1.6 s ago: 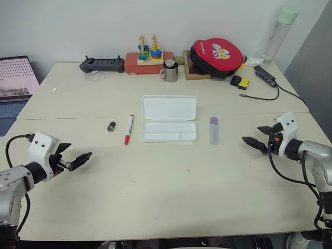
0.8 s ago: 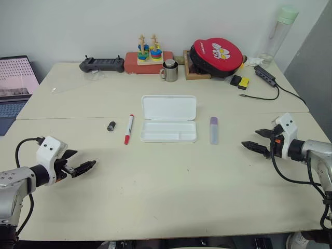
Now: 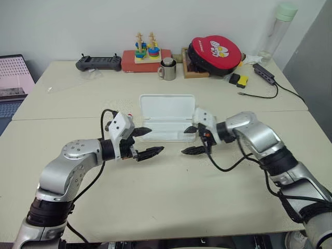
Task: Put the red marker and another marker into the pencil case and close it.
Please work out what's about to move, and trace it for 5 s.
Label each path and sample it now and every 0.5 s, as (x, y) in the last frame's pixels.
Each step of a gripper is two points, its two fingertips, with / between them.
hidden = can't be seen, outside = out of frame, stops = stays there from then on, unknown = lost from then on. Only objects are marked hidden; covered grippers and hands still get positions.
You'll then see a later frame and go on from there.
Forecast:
white plastic pencil case: (168, 118) (169, 119) (168, 125) (162, 147) stops
red and white marker: (128, 129) hidden hidden (126, 130) (126, 130) (126, 130) (126, 129) (127, 129) (147, 137) (167, 147) (167, 154)
left gripper: (164, 147)/(153, 130) (165, 146)/(153, 129) (161, 147)/(148, 131) (138, 155)/(123, 141) (116, 151)/(98, 143) (127, 143)/(109, 137) (129, 139)/(117, 134) (128, 134)/(123, 133) (144, 142)/(141, 138) (162, 152)/(159, 145) (166, 156)/(164, 144)
right gripper: (181, 151)/(184, 132) (179, 147)/(181, 136) (178, 149)/(179, 145) (177, 173)/(178, 167) (170, 167)/(171, 151) (160, 145)/(164, 121) (156, 132)/(162, 108) (150, 121)/(158, 95) (166, 127)/(172, 103) (182, 137)/(187, 113) (188, 142)/(196, 121)

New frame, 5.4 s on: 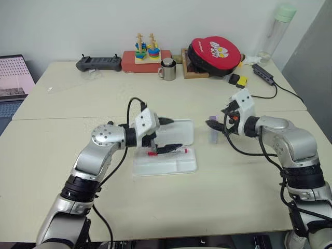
purple-capped highlighter: (213, 130) (212, 130) (207, 114) (197, 75) (156, 152) (152, 161) (152, 165) (153, 169) stops
small black cylindrical object: (109, 126) (108, 126) (108, 127) hidden (108, 127) (107, 127) (107, 127) (107, 127) (106, 127) (106, 128) (118, 132)
left gripper: (183, 145)/(174, 121) (193, 134)/(182, 112) (189, 128)/(176, 107) (167, 123)/(153, 104) (133, 171)/(122, 149) (132, 172)/(122, 150) (120, 150)/(104, 136) (104, 122)/(81, 118) (112, 127)/(95, 124) (114, 127)/(102, 125) (124, 130)/(118, 129)
right gripper: (205, 121)/(221, 110) (203, 131)/(216, 122) (201, 121)/(208, 117) (196, 87)/(202, 80) (160, 158)/(161, 147) (156, 165)/(157, 155) (148, 155)/(150, 137) (138, 141)/(143, 114) (138, 128)/(146, 102) (139, 117)/(150, 91) (146, 119)/(157, 93)

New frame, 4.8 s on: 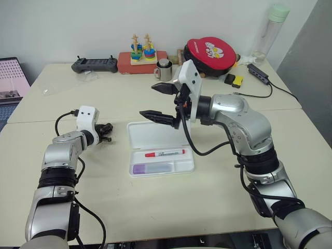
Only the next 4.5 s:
white plastic pencil case: (161, 148) (162, 148) (162, 148) (163, 148) (163, 148) (162, 148) (161, 148) (160, 153) (160, 159) (161, 162)
small black cylindrical object: (107, 128) (134, 138) (162, 149) (184, 161) (186, 163) (184, 164) (184, 164) (183, 164) hidden hidden
left gripper: (113, 126)/(107, 126) (141, 137)/(136, 135) (170, 148)/(164, 145) (193, 161)/(188, 155) (193, 170)/(189, 157) (176, 147)/(166, 132) (148, 136)/(133, 122) (135, 140)/(120, 126) (139, 149)/(125, 133) (143, 156)/(130, 139)
right gripper: (139, 112)/(151, 87) (157, 129)/(167, 104) (176, 147)/(182, 121) (190, 160)/(195, 134) (189, 159)/(194, 134) (179, 126)/(188, 105) (172, 109)/(179, 98) (168, 121)/(171, 117) (168, 141)/(169, 138) (170, 156)/(171, 153)

